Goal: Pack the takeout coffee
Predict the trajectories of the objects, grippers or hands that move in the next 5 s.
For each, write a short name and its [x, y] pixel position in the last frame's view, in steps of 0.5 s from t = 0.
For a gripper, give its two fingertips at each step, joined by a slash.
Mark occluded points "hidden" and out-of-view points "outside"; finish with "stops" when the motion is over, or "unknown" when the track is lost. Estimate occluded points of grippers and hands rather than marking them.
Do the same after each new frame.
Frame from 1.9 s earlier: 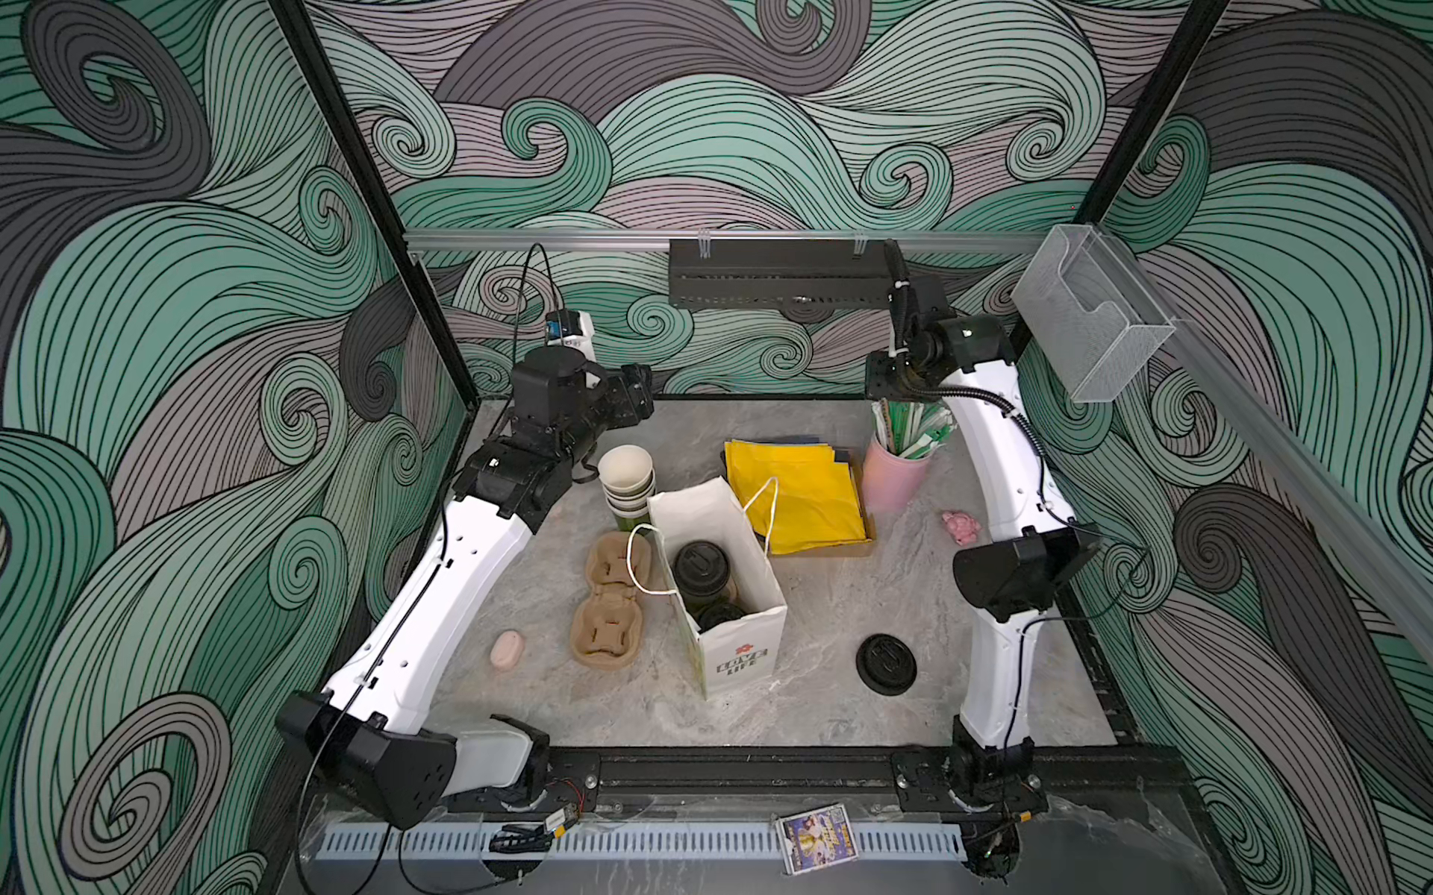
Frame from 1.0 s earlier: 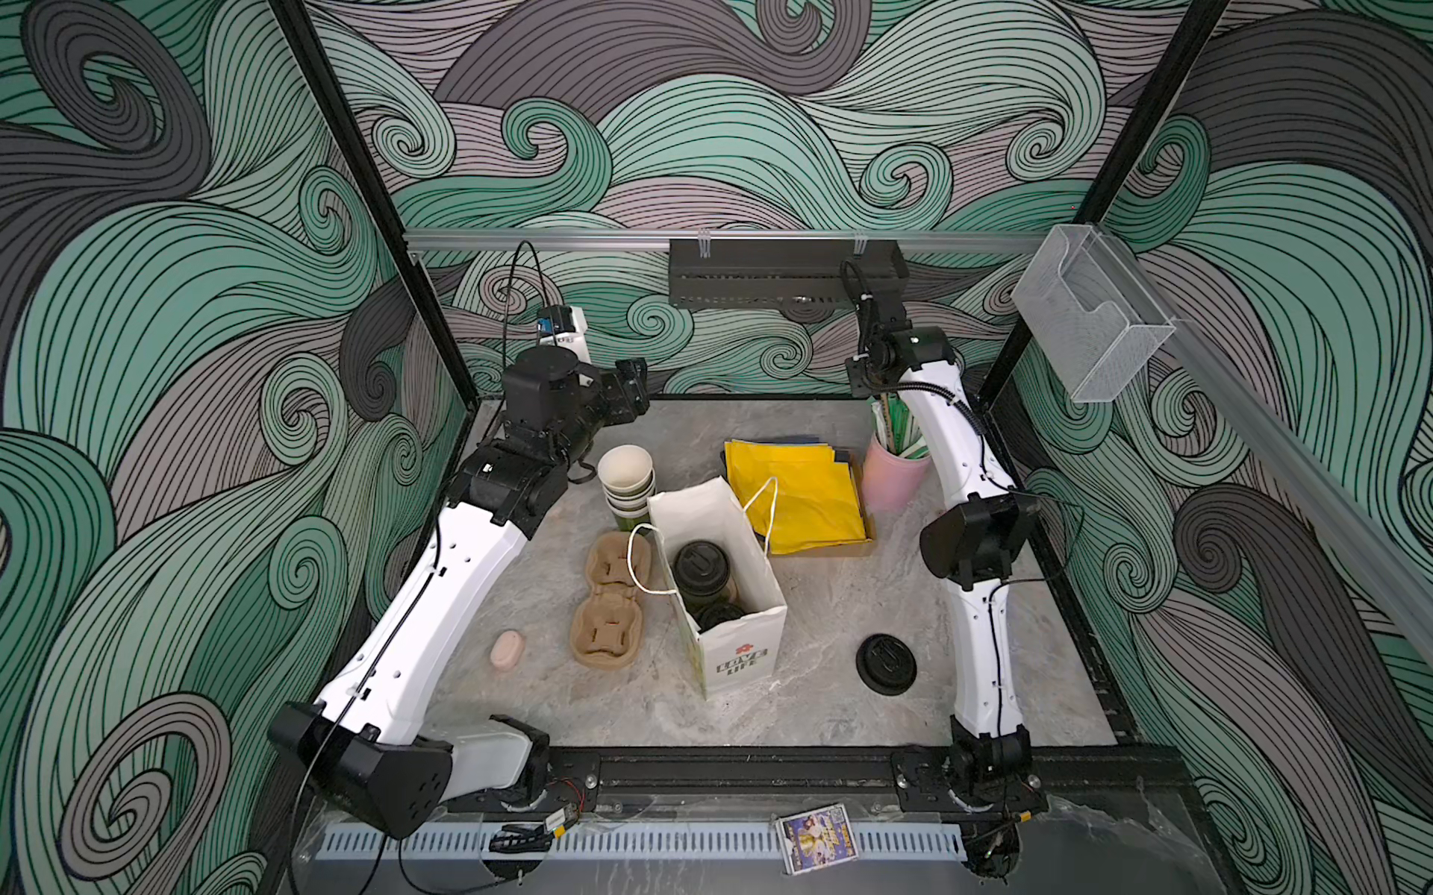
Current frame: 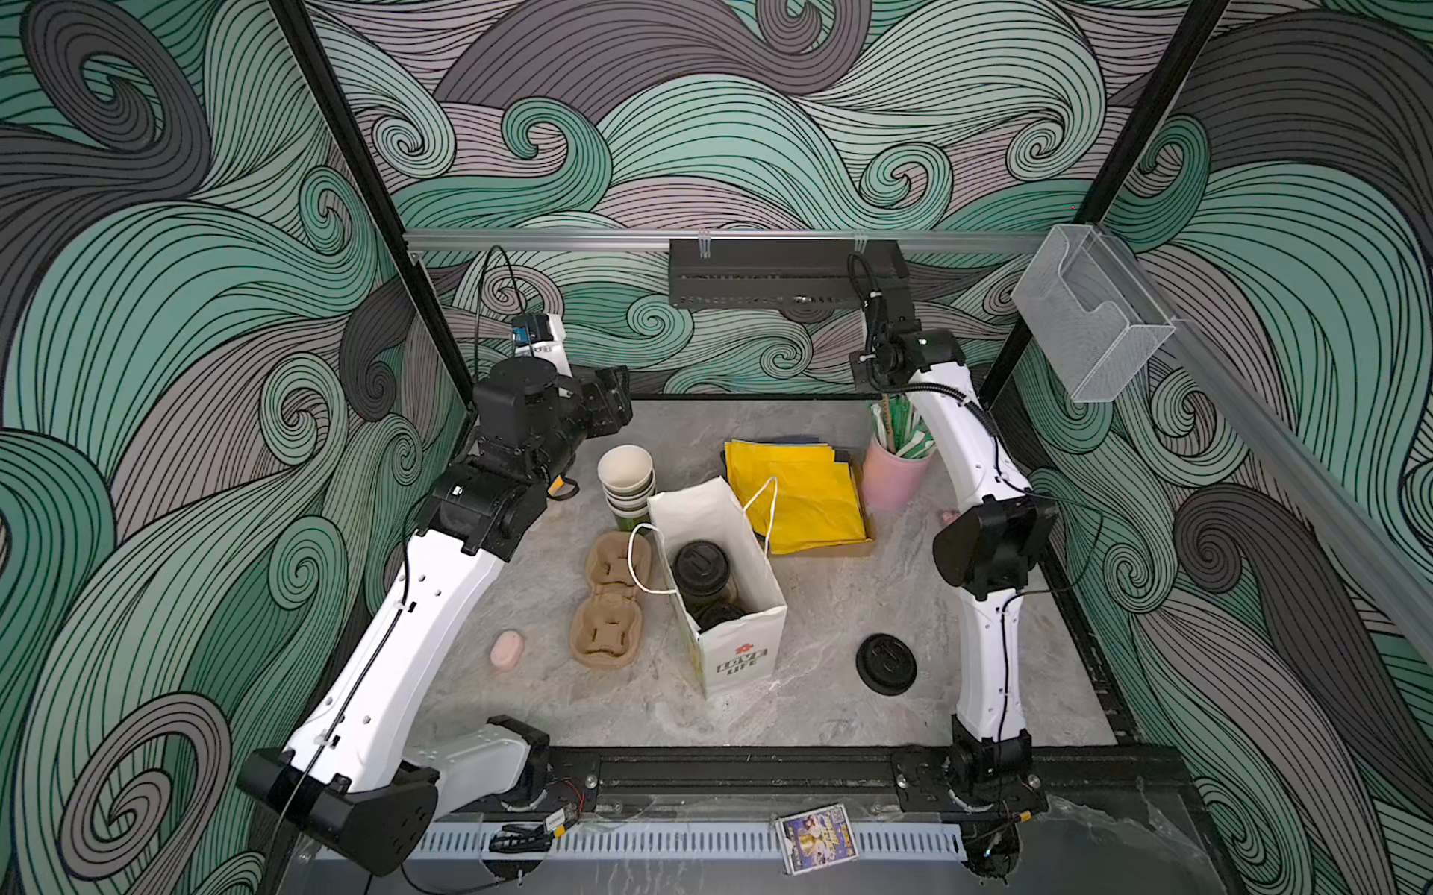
wooden stir stick: [887, 436] [888, 413] [875, 390] [814, 401] [739, 512] hidden hidden hidden hidden hidden hidden
robot's left gripper: [580, 380]/[624, 370] [580, 395]/[622, 384] [545, 429]/[596, 415] [613, 541]/[653, 517] [624, 567]/[643, 554] [640, 562]/[641, 561] [640, 562]/[641, 561] [628, 562]/[646, 550] stops
robot's right gripper: [879, 368]/[881, 367] [895, 339]/[896, 338] [885, 287]/[887, 287] [824, 324]/[825, 323] [728, 451]/[729, 451] [690, 540]/[696, 538] [710, 448]/[740, 439] [883, 407]/[922, 411] [882, 429]/[907, 429] [893, 428]/[894, 428] [910, 404]/[911, 404]

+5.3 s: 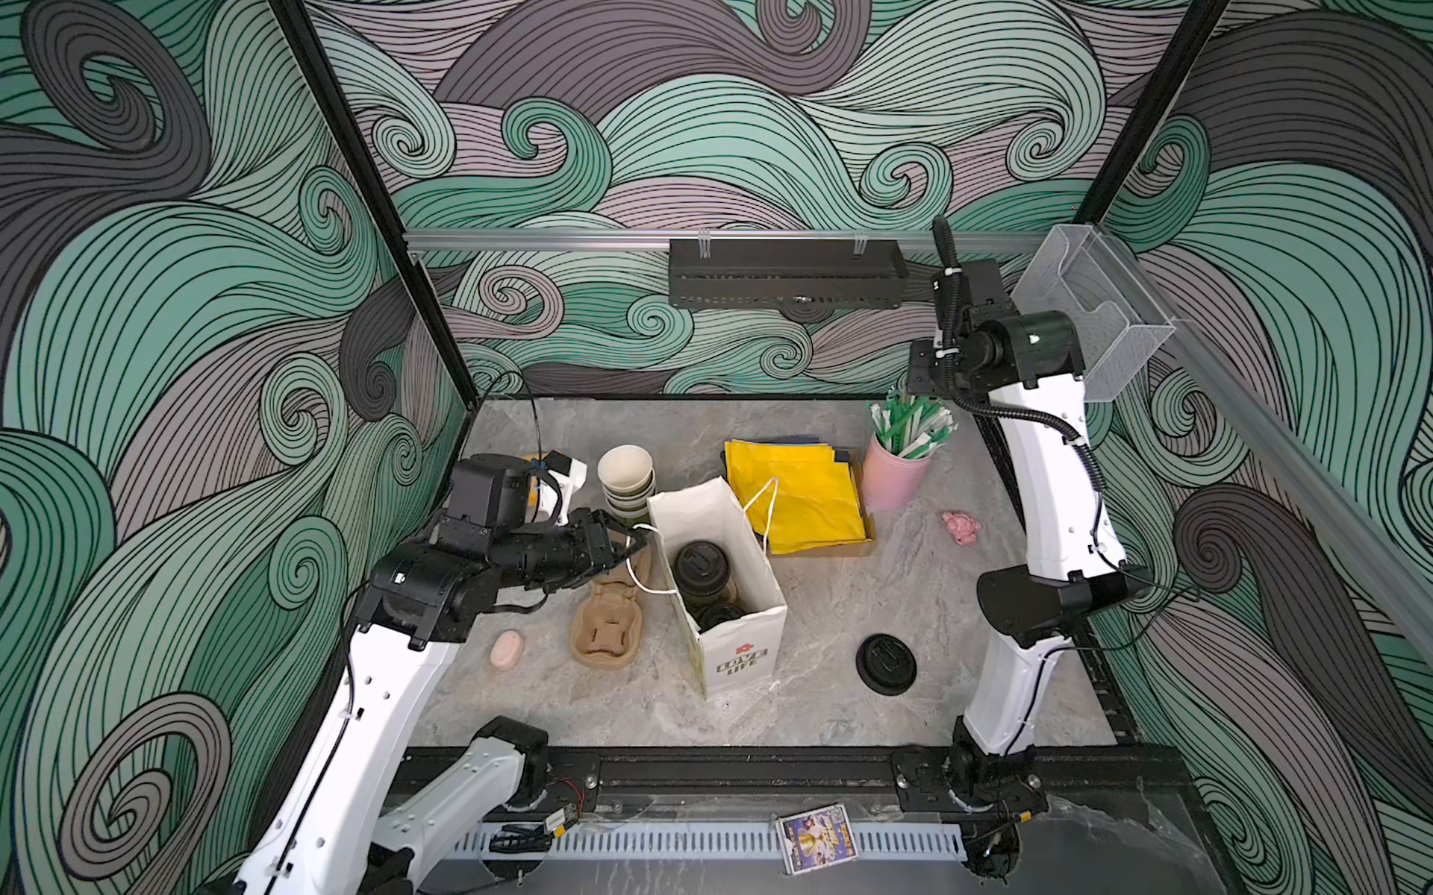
green straw: [909, 425] [881, 436] [793, 474] [763, 542] [750, 560] [737, 578] [734, 582] [734, 582] [734, 582] [732, 580] [722, 578]
robot's left gripper: [626, 550]/[644, 539] [631, 546]/[641, 541] [635, 546]/[639, 543] [636, 546]/[637, 545] [637, 544]/[638, 543] [639, 542]/[640, 542] [638, 540]/[642, 539] [591, 491]/[626, 499] [711, 554]/[727, 572] [739, 558]/[752, 573] [754, 564]/[756, 566]
robot's right gripper: [935, 377]/[936, 377] [986, 383]/[988, 384] [860, 435]/[860, 435] [776, 511]/[777, 510] [686, 551]/[701, 543] [760, 477]/[797, 464] [821, 524]/[854, 528] [838, 493]/[866, 505] [866, 497]/[892, 509] [875, 506]/[901, 518] [878, 509]/[904, 522]

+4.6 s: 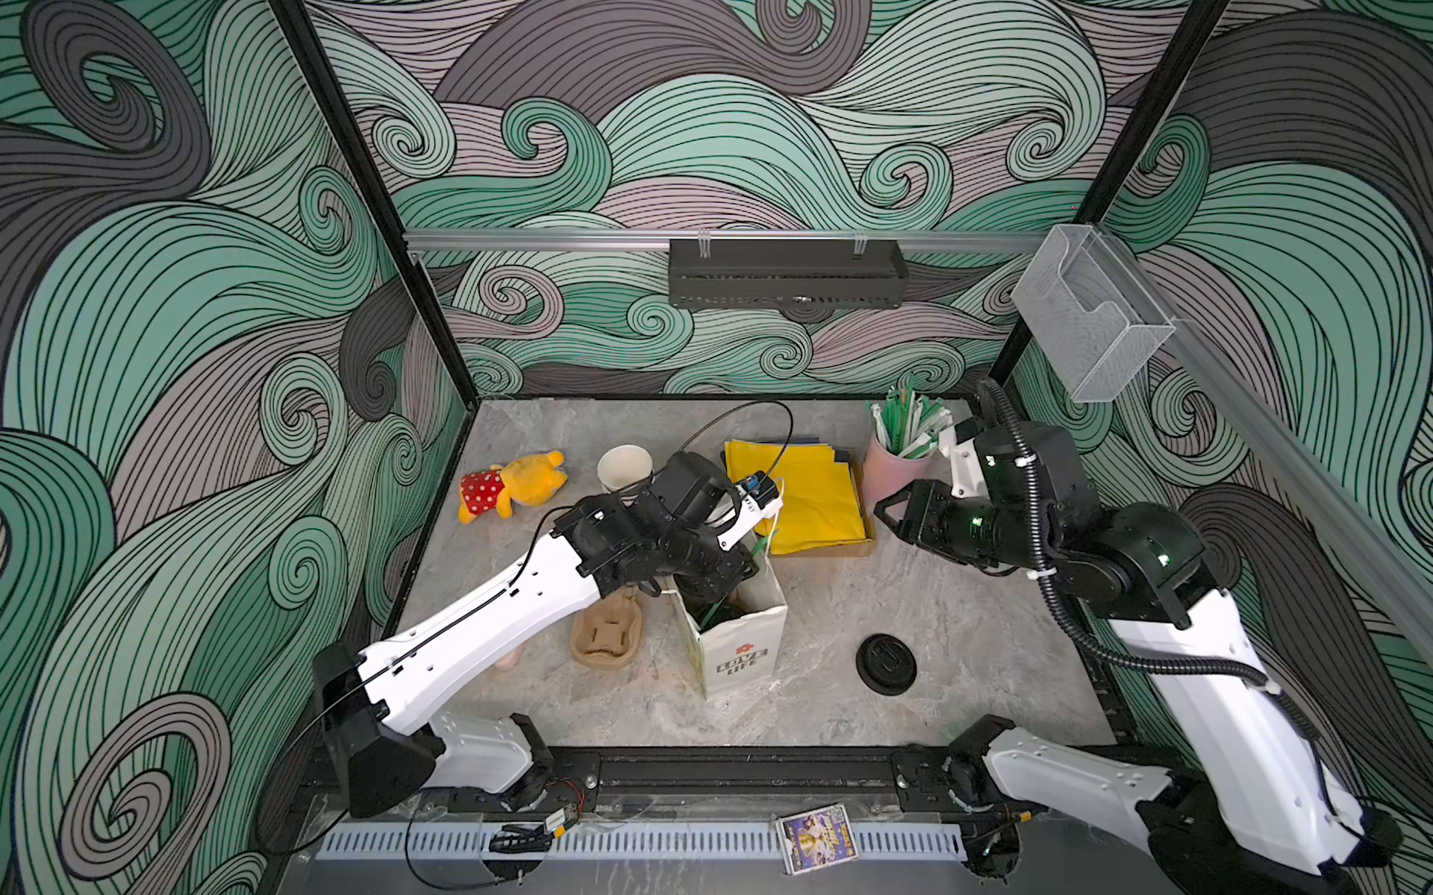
green straw: [732, 580] [720, 577] [710, 573] [710, 563] stops
yellow napkin: [797, 497] [797, 497] [797, 497] [797, 497] [797, 497] [797, 497] [797, 497] [797, 497] [796, 495] [802, 480] [816, 449]
robot's left gripper: [746, 559]/[756, 571] [749, 565]/[750, 566] [719, 539]/[721, 541] [671, 470]/[696, 477] [600, 433]/[626, 431] [603, 442]/[627, 439] [610, 442]/[634, 439] [617, 441]/[641, 438] [619, 440]/[642, 437] [675, 390]/[704, 396] [786, 424]/[817, 454]
robot's right gripper: [876, 508]/[902, 520] [878, 509]/[905, 522] [878, 513]/[905, 525] [864, 518]/[891, 529] [783, 553]/[817, 552] [761, 552]/[798, 532] [770, 554]/[801, 527] [779, 551]/[798, 531] [788, 534]/[789, 533] [825, 462]/[826, 462] [849, 383]/[850, 383]

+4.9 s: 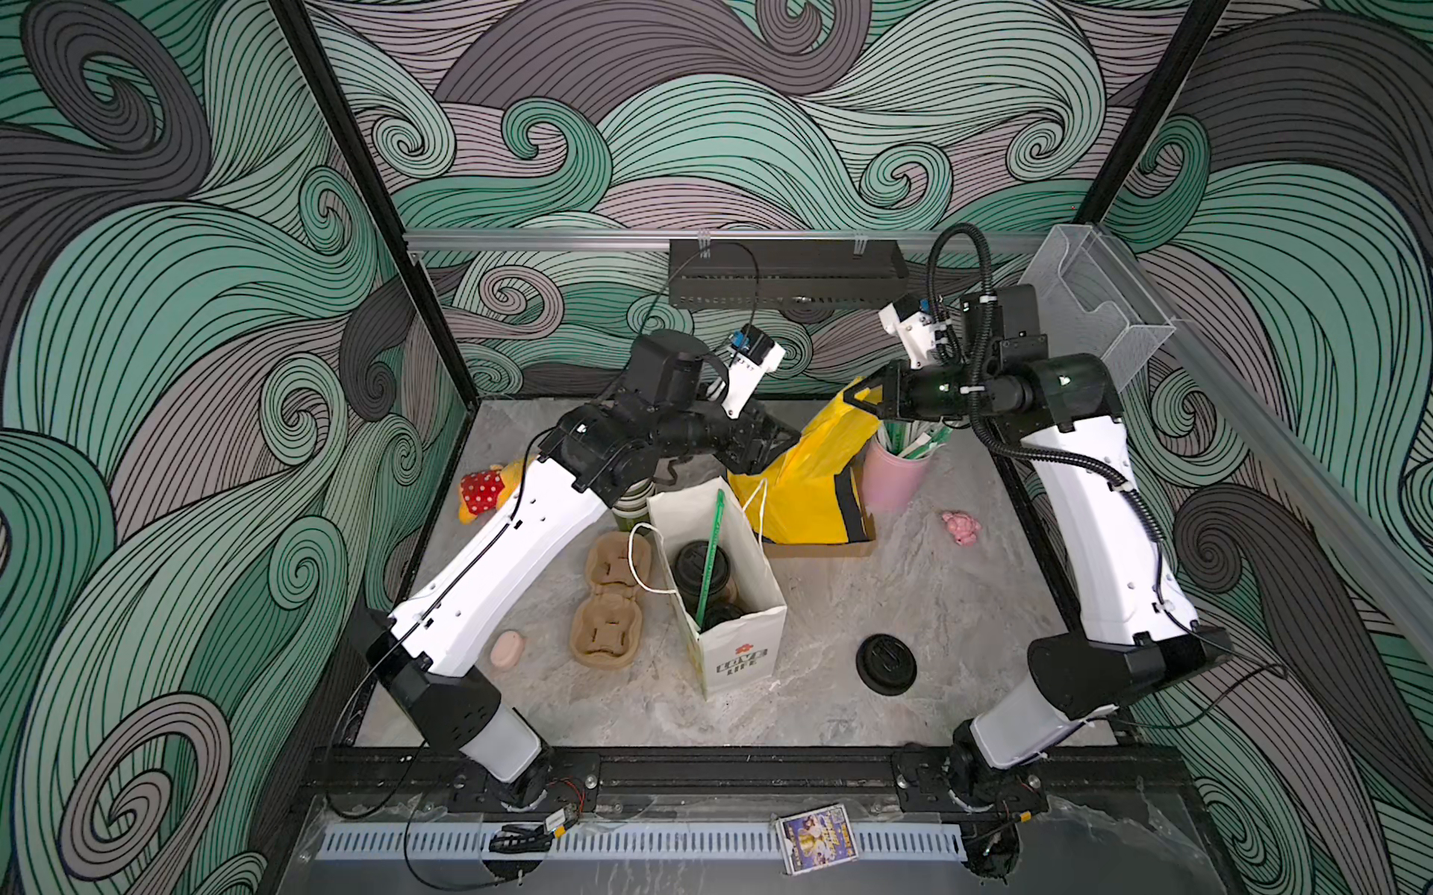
yellow napkin: [815, 454] [820, 436] [824, 418] [821, 430] [811, 469] [800, 506] [789, 525] [765, 545] [737, 565] [710, 585] [706, 581]
robot's left gripper: [767, 412]/[797, 435] [792, 407]/[828, 443] [828, 407]/[830, 409] [813, 414]/[814, 414] [787, 453]/[788, 455] [802, 484]/[802, 486] [765, 432]/[779, 496] [513, 488]/[577, 490] [593, 552]/[643, 550] [613, 561]/[648, 563] [601, 545]/[641, 547]
robot's right gripper: [846, 396]/[846, 397] [865, 368]/[866, 368] [872, 351]/[881, 354] [919, 436]/[957, 412] [858, 444]/[882, 403] [801, 523]/[806, 476] [792, 502]/[792, 501] [721, 503]/[723, 502] [707, 517]/[709, 517] [691, 560]/[703, 559] [669, 523]/[712, 520]

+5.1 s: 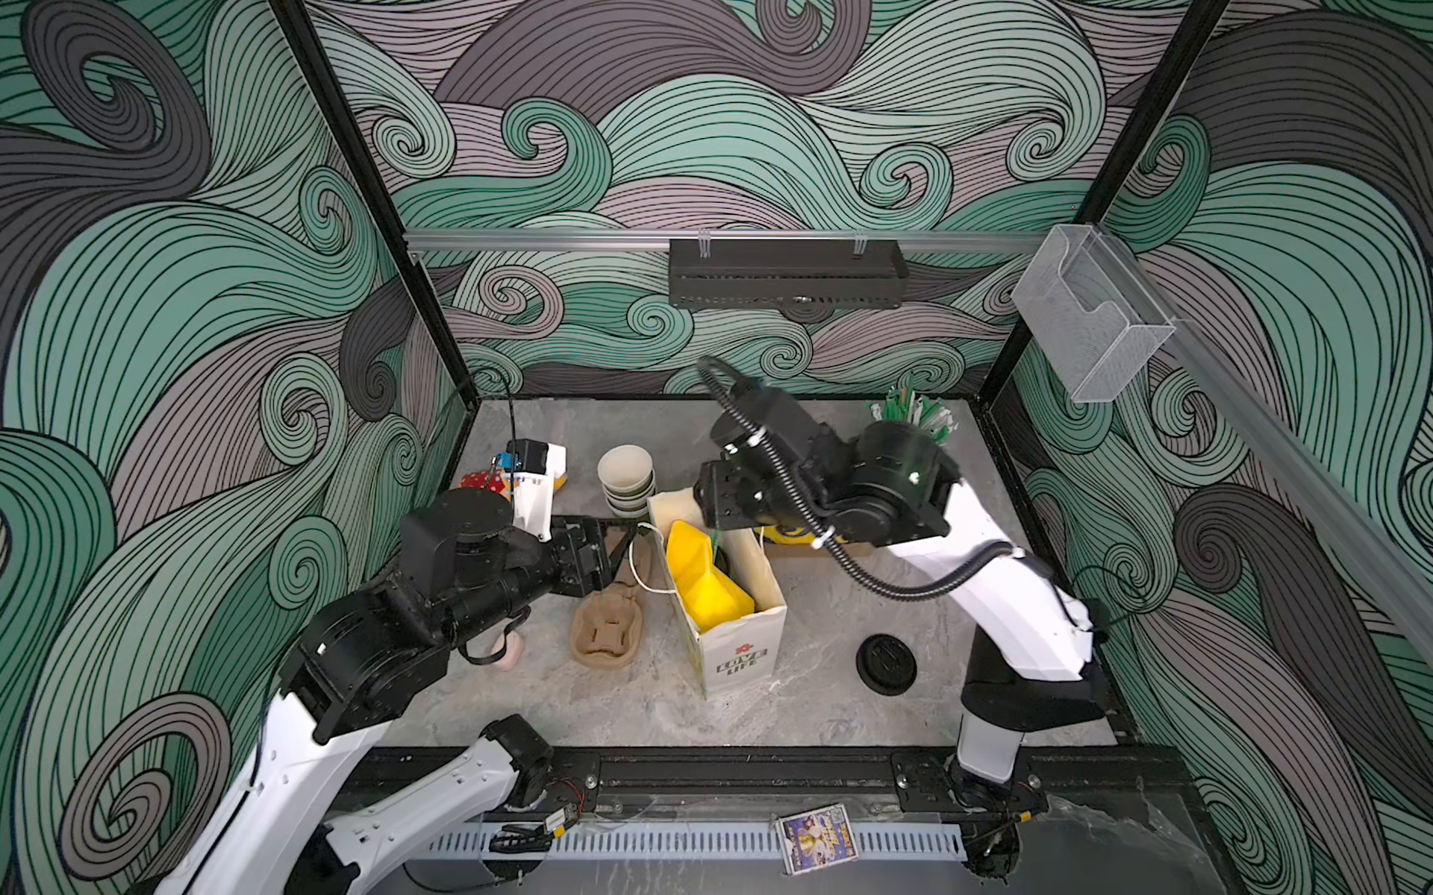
yellow napkin: [788, 497] [788, 497] [788, 497] [788, 497] [788, 497] [788, 497] [788, 497] [788, 497] [790, 490] [801, 474] [833, 451]
robot's left gripper: [595, 520]/[638, 522] [583, 459]/[631, 453] [587, 444]/[633, 431] [590, 439]/[635, 424] [602, 434]/[644, 420] [604, 431]/[645, 419] [615, 428]/[656, 420] [618, 429]/[659, 421] [630, 417]/[672, 414] [711, 400]/[747, 424] [795, 388]/[834, 434]
robot's right gripper: [698, 489]/[737, 487] [793, 477]/[828, 479] [734, 504]/[771, 498] [747, 525]/[775, 517] [753, 538]/[770, 531] [763, 521]/[764, 520] [762, 510]/[765, 509] [751, 518]/[758, 515] [773, 503]/[774, 503] [811, 439]/[812, 439] [862, 374]/[863, 374]

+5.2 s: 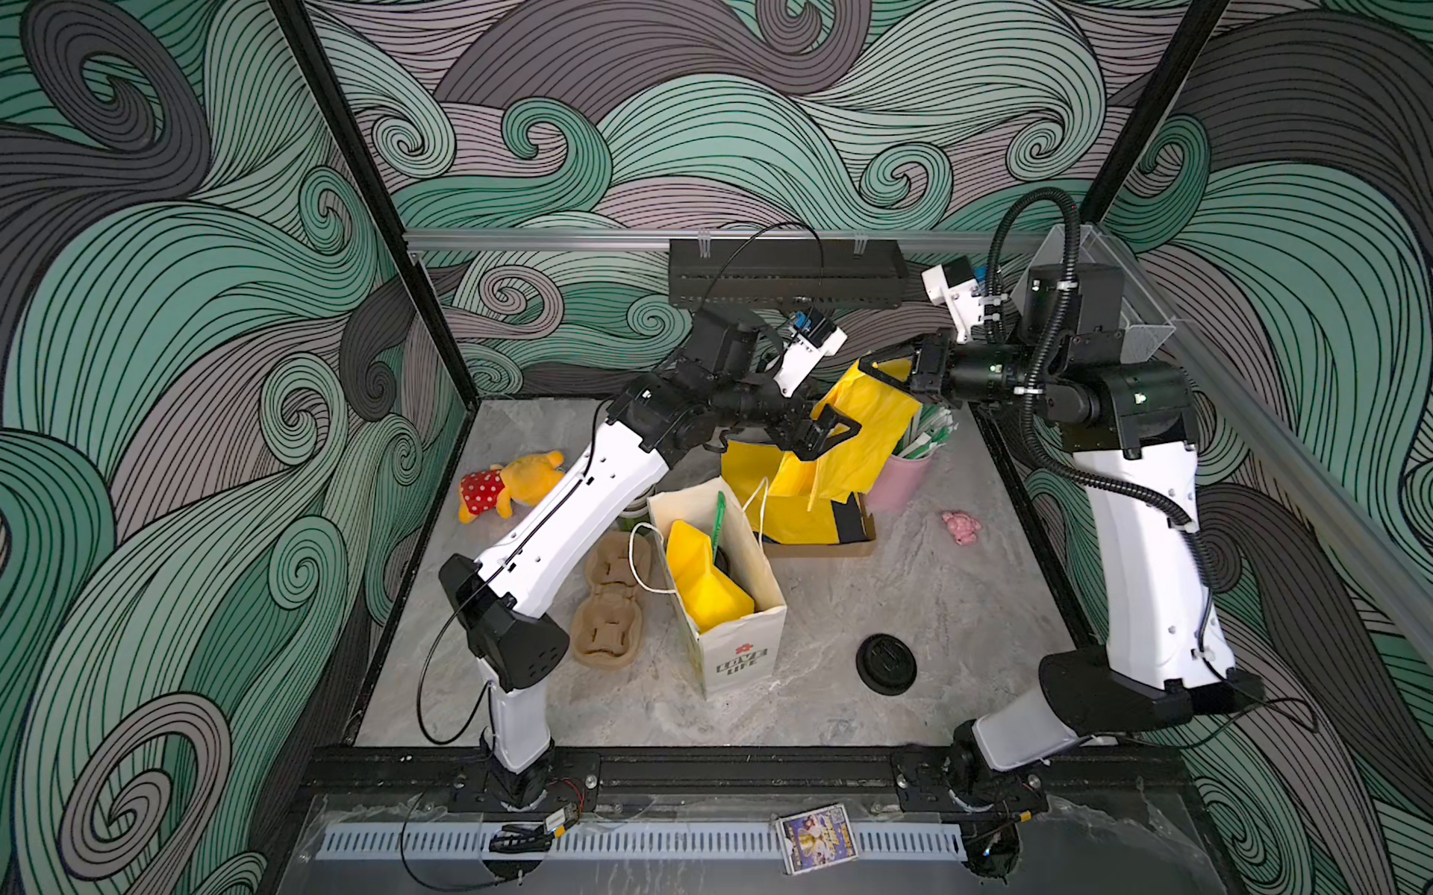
yellow napkin: [853, 434] [842, 414] [822, 436] [819, 436] [801, 450] [727, 511] [712, 536] [720, 565] stops
robot's left gripper: [820, 389]/[858, 428] [839, 407]/[840, 408] [835, 389]/[837, 389] [827, 397]/[829, 397] [720, 373]/[756, 395] [597, 450]/[648, 460] [605, 537]/[651, 535] [634, 545]/[640, 545] stops
robot's right gripper: [861, 364]/[862, 364] [873, 340]/[898, 349] [865, 450]/[904, 404] [813, 454]/[823, 444] [822, 463]/[823, 461] [724, 528]/[725, 527] [715, 535]/[716, 534] [715, 559]/[716, 558] [704, 583]/[709, 580] [705, 531]/[731, 518] [704, 564]/[725, 550]

